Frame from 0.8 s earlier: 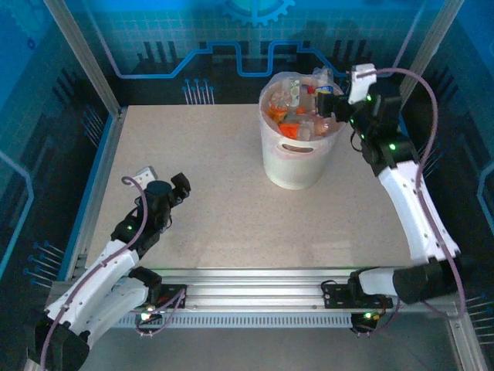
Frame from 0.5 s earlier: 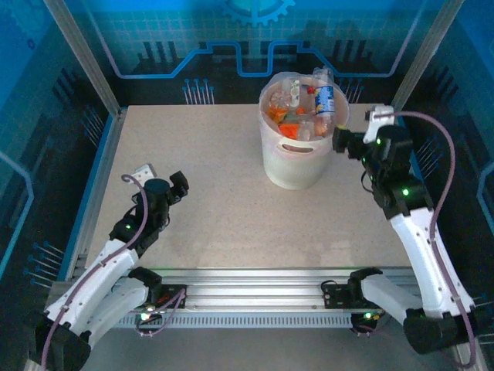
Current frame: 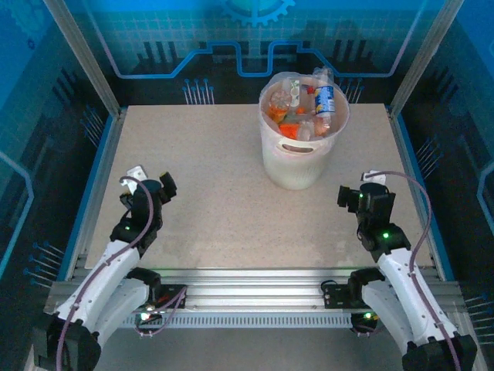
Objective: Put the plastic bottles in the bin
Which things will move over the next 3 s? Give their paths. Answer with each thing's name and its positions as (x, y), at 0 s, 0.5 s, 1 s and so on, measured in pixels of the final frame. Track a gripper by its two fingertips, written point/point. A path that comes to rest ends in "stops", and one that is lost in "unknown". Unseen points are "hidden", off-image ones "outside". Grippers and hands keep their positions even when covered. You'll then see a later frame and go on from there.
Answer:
robot's left gripper: (134, 189)/(161, 176) (136, 188)/(165, 181) (147, 180)/(175, 177) (158, 175)/(184, 175) (160, 170)/(186, 170) stops
robot's right gripper: (349, 187)/(380, 192) (338, 185)/(367, 187) (327, 175)/(354, 175) (322, 174)/(348, 172) stops

